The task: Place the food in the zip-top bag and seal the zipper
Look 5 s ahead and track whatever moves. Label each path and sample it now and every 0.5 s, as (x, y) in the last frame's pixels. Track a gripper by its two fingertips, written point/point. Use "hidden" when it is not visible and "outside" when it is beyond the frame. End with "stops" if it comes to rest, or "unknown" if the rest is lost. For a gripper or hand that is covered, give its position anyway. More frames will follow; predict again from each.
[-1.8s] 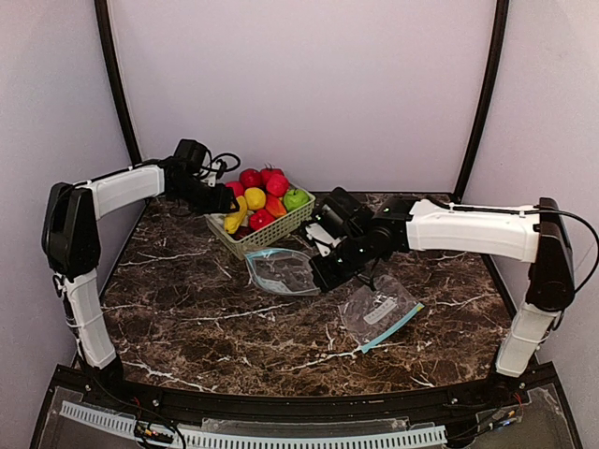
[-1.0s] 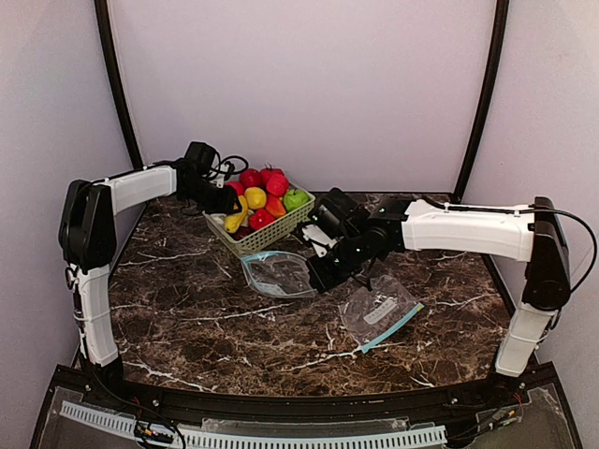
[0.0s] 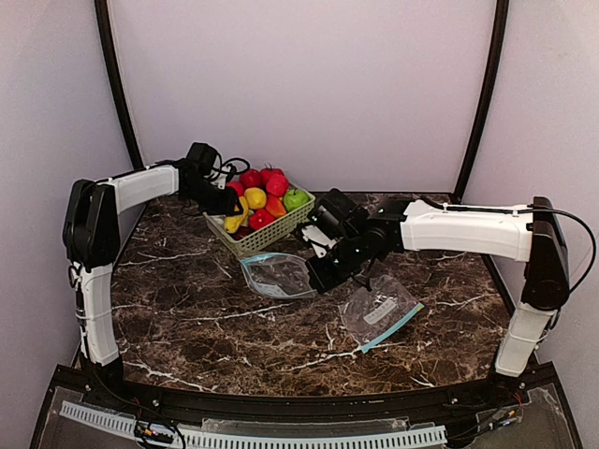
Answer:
clear zip-top bag with blue zipper: (277, 276) (271, 278) (265, 281) (274, 288) (278, 288) (280, 293) (279, 291) (279, 286) (279, 286) stops
yellow corn cob: (236, 214) (249, 223) (262, 231) (272, 268) (271, 286) (288, 303) (287, 306) (289, 301) stops
robot's left gripper: (232, 212)/(242, 212) (214, 202)/(223, 203) (260, 222)/(265, 231) (269, 260)/(274, 273) (267, 276)/(271, 292) (265, 273)/(271, 301) (260, 255)/(273, 289) (219, 205)/(246, 219) (205, 204)/(232, 201) (206, 210)/(229, 201) (212, 197)/(232, 186)
robot's right gripper: (312, 284)/(313, 284) (306, 281)/(306, 281) (302, 288)/(302, 288) (302, 292)/(303, 292) (302, 292)/(303, 292) (303, 292)/(304, 292) (305, 290)/(305, 290) (305, 287)/(305, 286) (303, 285)/(304, 285) (302, 284)/(302, 284) (300, 282)/(300, 282)

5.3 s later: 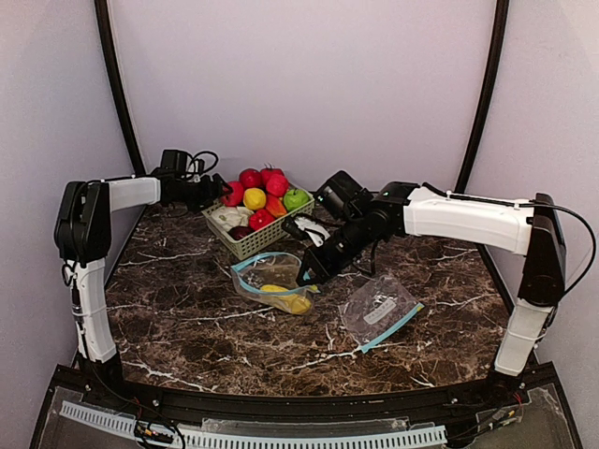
yellow corn cob: (285, 299) (285, 299) (285, 299) (285, 299) (285, 298) (285, 294) (287, 292) (289, 291) (290, 291) (291, 291) (297, 293)
red apple: (232, 193) (233, 193) (234, 193) (228, 190) (224, 194) (239, 219) (265, 253) (273, 267) (262, 272) (260, 277) (263, 282)
robot's left gripper: (214, 203)/(233, 191) (221, 201)/(236, 190) (225, 200)/(238, 189) (219, 201)/(232, 191) (200, 193)/(215, 184) (219, 203)/(234, 201) (254, 261)/(270, 267) (259, 264)/(279, 272) (243, 268)/(265, 279) (232, 271)/(259, 284) (224, 271)/(255, 286)

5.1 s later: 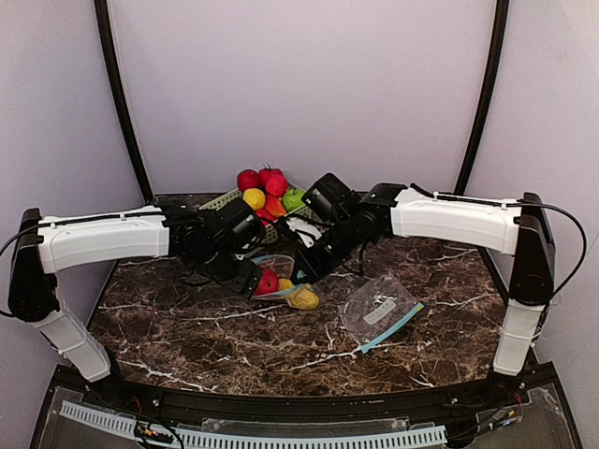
yellow corn cob: (298, 294) (298, 294) (300, 303) stops
yellow lemon: (254, 199) (254, 199) (254, 199) (254, 199) (254, 199) (254, 199) (254, 199) (253, 199) (253, 199) (240, 205) (207, 194)
red pomegranate: (248, 181) (248, 181) (248, 181) (248, 181) (249, 181) (249, 181) (249, 181) (249, 181) (249, 181) (245, 183) (236, 193)
robot's left gripper: (224, 272)/(256, 287) (222, 255)/(260, 267) (182, 228)/(217, 233) (207, 198)/(238, 197) (231, 193)/(259, 187) (240, 204)/(265, 199) (243, 206)/(266, 200) (245, 206)/(264, 201) (245, 206)/(262, 202) (233, 211)/(250, 207) (199, 207)/(217, 202)

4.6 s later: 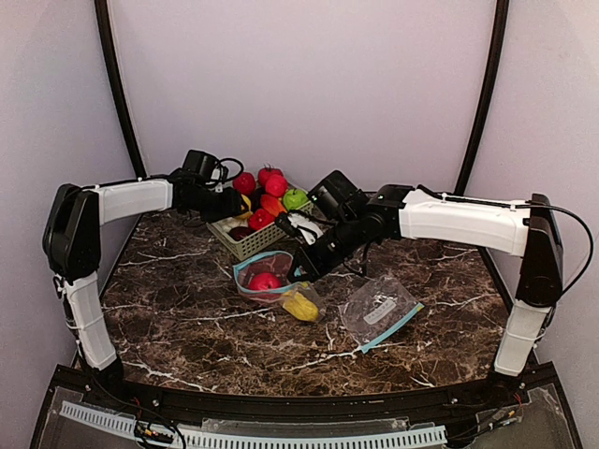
red apple: (265, 286) (265, 286) (265, 287) (264, 288) (257, 289) (259, 287) (260, 287) (254, 289) (255, 293) (258, 293) (251, 284)
yellow lemon: (239, 206) (202, 192) (232, 234) (258, 276) (268, 283) (274, 286) (278, 287) (278, 290) (280, 294) (282, 294) (279, 287)
red pomegranate: (244, 183) (235, 194) stops
robot's left gripper: (230, 214)/(247, 209) (195, 204)/(213, 200) (232, 250)/(243, 256) (246, 280)/(256, 287) (255, 288)/(268, 294) (265, 290)/(279, 297) (270, 287)/(289, 297) (246, 271)/(268, 284) (222, 273)/(244, 279) (234, 279)/(247, 280) (240, 277)/(241, 277)

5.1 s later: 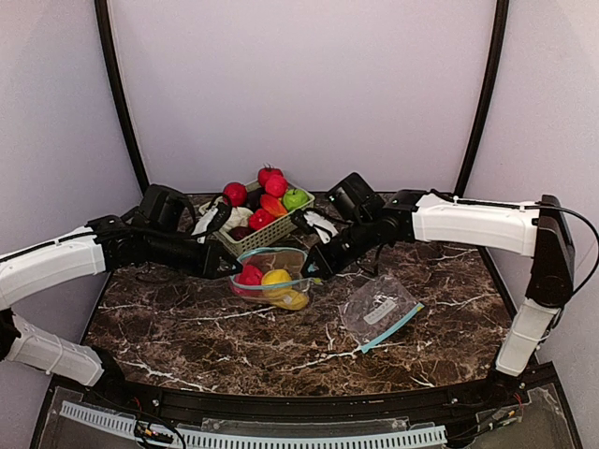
clear zip-top bag with blue zipper: (271, 278) (275, 284) (277, 288) (278, 291) (278, 291) (277, 291) (277, 291) (277, 290) (278, 287) stops
yellow corn cob: (285, 297) (292, 297) (297, 296) (297, 295) (297, 295) (297, 295) (297, 295) (297, 295) (299, 293) stops
red apple: (248, 280) (252, 290) (255, 298) (257, 301) (257, 302) (256, 302) (257, 302) (257, 301) (258, 299) stops
yellow lemon: (277, 283) (282, 293) (285, 301) (287, 304) (287, 305) (287, 305) (287, 305) (287, 304) (288, 302) stops
red pomegranate: (235, 195) (235, 195) (235, 195) (235, 195) (235, 195) (235, 195) (234, 194) (231, 191) (220, 195) (241, 240) (266, 273)
robot's left gripper: (241, 269)/(241, 269) (235, 274)/(236, 274) (209, 226)/(238, 230) (214, 205)/(243, 202) (219, 198)/(246, 194) (221, 201)/(249, 198) (224, 197)/(246, 195) (223, 195)/(243, 194) (199, 194)/(217, 192) (233, 240)/(246, 246) (258, 275)/(274, 282)

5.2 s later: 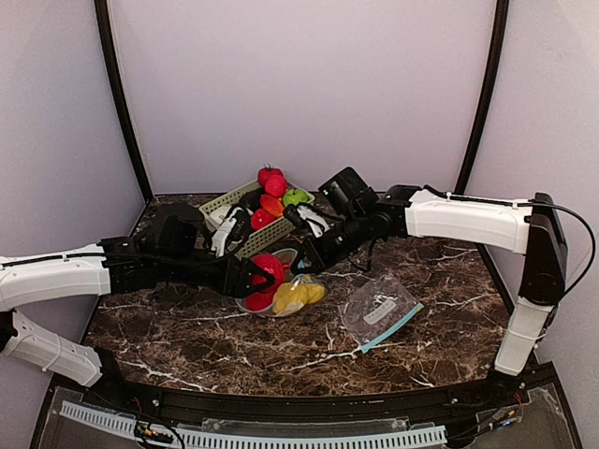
clear zip-top bag with blue zipper: (280, 285) (283, 285) (283, 284) (283, 285) (283, 285) (275, 282) (262, 280) stops
yellow corn cob: (301, 292) (306, 293) (308, 294) (308, 294) (308, 294) (294, 298) (282, 298) stops
red apple: (258, 296) (265, 295) (269, 294) (269, 294) (269, 295) (261, 292) (250, 288) stops
yellow lemon: (290, 299) (293, 298) (294, 297) (294, 298) (294, 298) (281, 301) (270, 300) stops
red pomegranate: (264, 274) (263, 283) (263, 290) (263, 295) (263, 296) (258, 288) (246, 284) (244, 285) stops
robot's left gripper: (255, 275)/(273, 281) (250, 284)/(272, 290) (243, 283)/(269, 290) (220, 269)/(243, 272) (232, 290)/(250, 292) (243, 279)/(243, 279) (231, 269)/(231, 269) (227, 269)/(227, 269) stops
robot's right gripper: (293, 270)/(293, 270) (294, 270)/(294, 270) (294, 271)/(294, 271) (294, 271)/(294, 271) (294, 271)/(294, 271) (296, 272)/(299, 271) (300, 263)/(314, 257) (305, 292)/(313, 284) (296, 288)/(300, 283) (293, 299)/(296, 294) (289, 297)/(293, 290)

